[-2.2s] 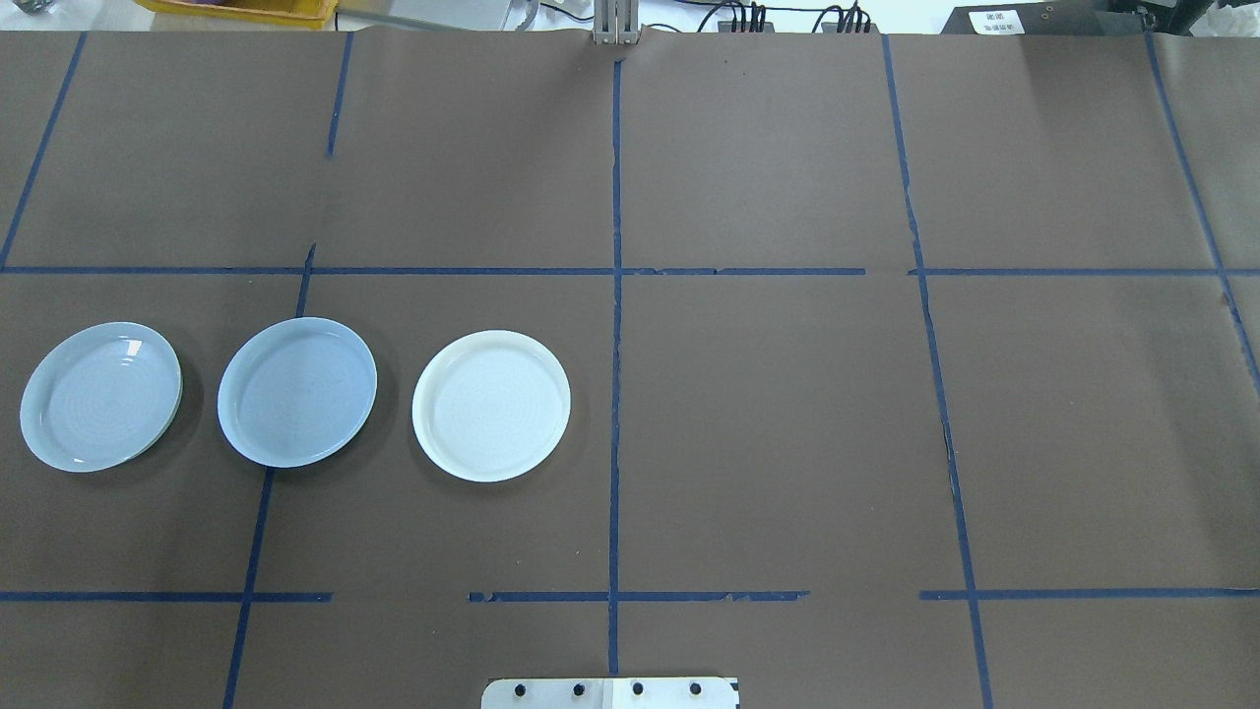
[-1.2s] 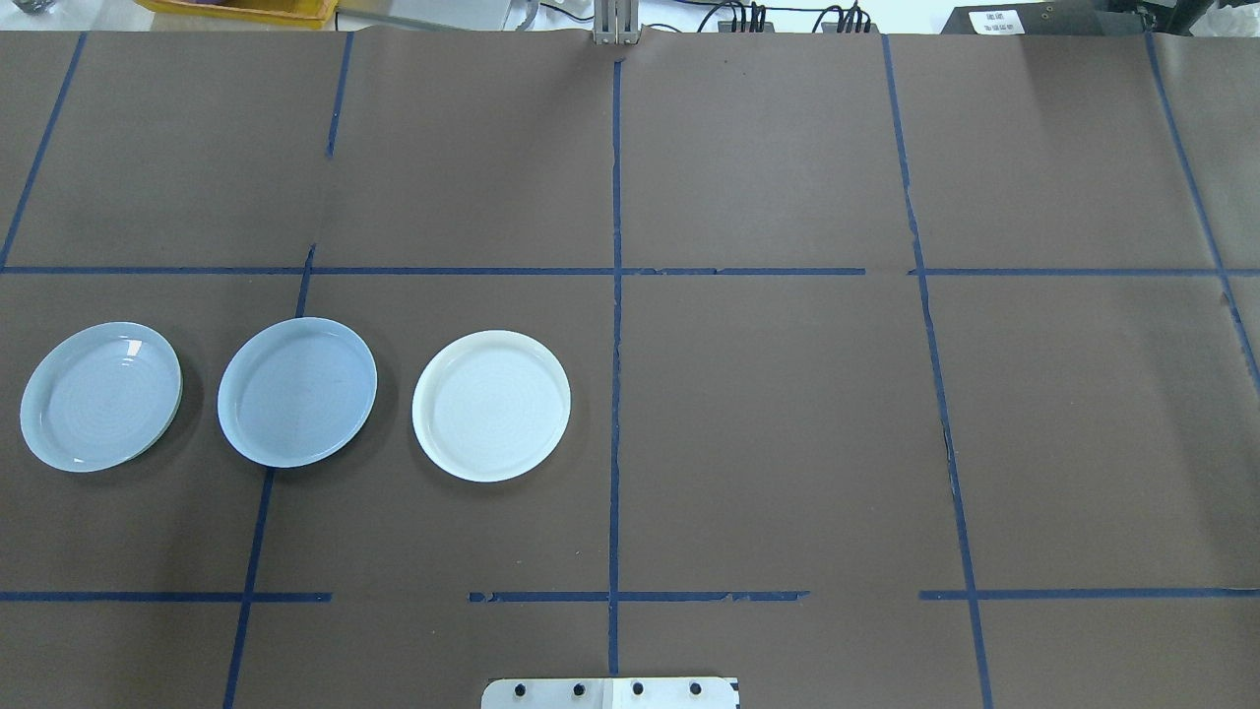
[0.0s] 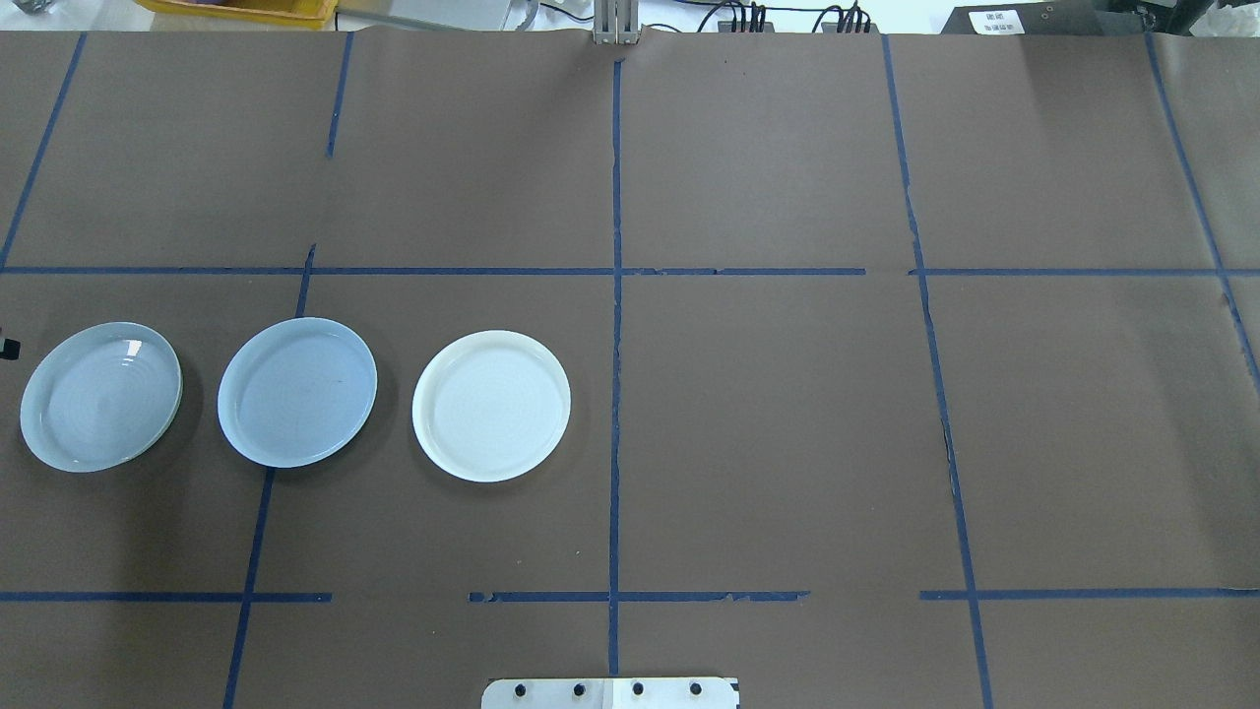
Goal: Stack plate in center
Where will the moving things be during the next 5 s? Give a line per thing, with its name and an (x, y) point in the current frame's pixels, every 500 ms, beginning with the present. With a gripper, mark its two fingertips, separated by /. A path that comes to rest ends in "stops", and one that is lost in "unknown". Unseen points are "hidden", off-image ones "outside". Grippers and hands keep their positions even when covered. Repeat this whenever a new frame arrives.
light blue plate: (100, 396) (100, 396) (100, 396) (100, 396) (102, 396) (106, 396) (110, 397) (103, 397) (88, 383) (137, 367) (237, 372)
gripper: (18, 351)/(0, 370) (45, 371)/(0, 389) (62, 386)/(5, 400) (64, 391)/(11, 403) (59, 393)/(20, 401) (52, 393)/(32, 399) (49, 392)/(38, 397) (38, 389)/(28, 394) (17, 376)/(7, 382) (67, 367)/(57, 373) (166, 378)/(157, 382)

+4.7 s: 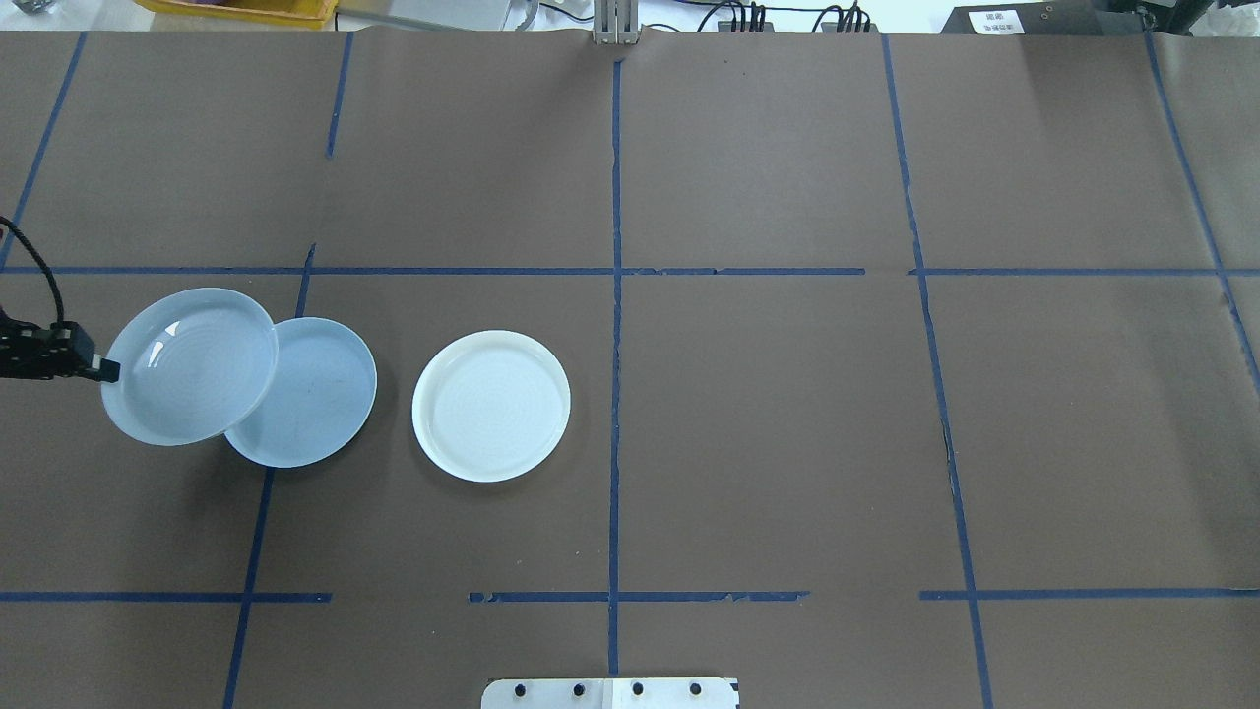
light blue plate: (189, 366) (273, 375) (295, 390) stops
gripper: (118, 370)/(108, 376) (202, 383)/(194, 387) (239, 384)/(201, 401) (264, 368)/(204, 390) (352, 360)/(283, 385) (421, 379)/(353, 402) (446, 405)/(378, 425) (452, 418)/(394, 435) (448, 423)/(405, 435) (434, 423)/(421, 429) (420, 405)/(414, 409)

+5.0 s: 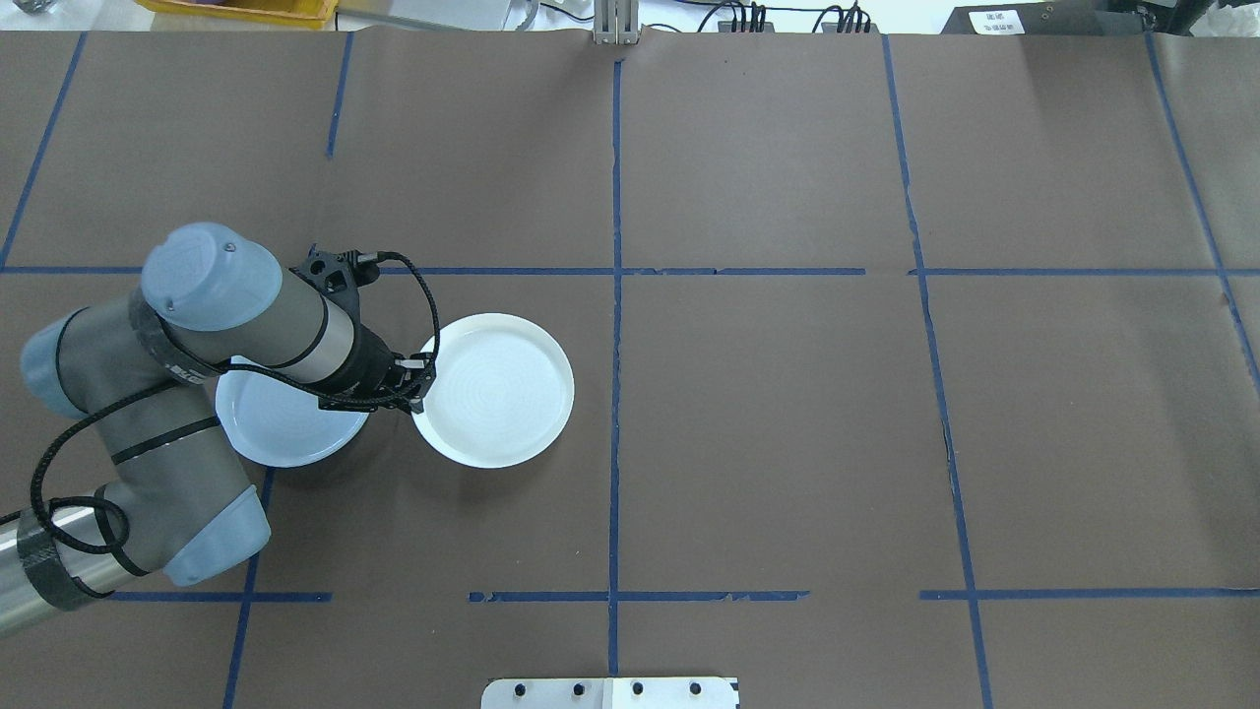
white plate: (492, 390) (462, 383) (378, 368) (322, 368) (278, 367) (277, 366) (295, 390) stops
gripper: (421, 406)/(415, 410) (386, 395)/(379, 399) (299, 374)/(291, 378) (246, 371)/(238, 375) (203, 365)/(195, 371) (200, 359)/(185, 366) (207, 350)/(155, 357) (153, 307)/(96, 313) (80, 269)/(36, 276) outside outside

